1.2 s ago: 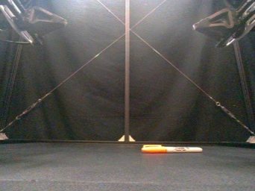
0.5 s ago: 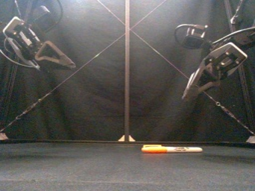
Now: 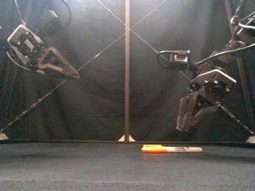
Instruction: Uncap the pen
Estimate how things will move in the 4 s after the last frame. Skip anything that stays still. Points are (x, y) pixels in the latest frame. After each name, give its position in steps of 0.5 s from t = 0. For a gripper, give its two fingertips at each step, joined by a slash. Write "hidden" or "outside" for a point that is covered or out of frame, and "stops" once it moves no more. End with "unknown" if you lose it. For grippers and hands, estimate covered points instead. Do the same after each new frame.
white marker body: (176, 150) (176, 150) (174, 150) (147, 120) (131, 103) (125, 101) (124, 103) (123, 100) (138, 101)
orange marker cap: (154, 149) (154, 149) (150, 149) (126, 116) (110, 98) (103, 97) (101, 98) (100, 96) (88, 96)
robot's left gripper: (71, 72)/(65, 67) (74, 76)/(64, 66) (74, 76)/(65, 66) (85, 79)/(81, 68) (92, 89)/(90, 79) (97, 98)/(95, 90) (95, 100)/(94, 94) (93, 99)/(92, 95) (83, 96)/(82, 93)
robot's right gripper: (181, 117)/(174, 119) (183, 136)/(177, 136) (180, 140)/(178, 140) (153, 111)/(152, 111) (137, 92)/(136, 93) (133, 94)/(132, 95) (131, 93)/(130, 93) (135, 96)/(134, 97) (146, 94)/(144, 95)

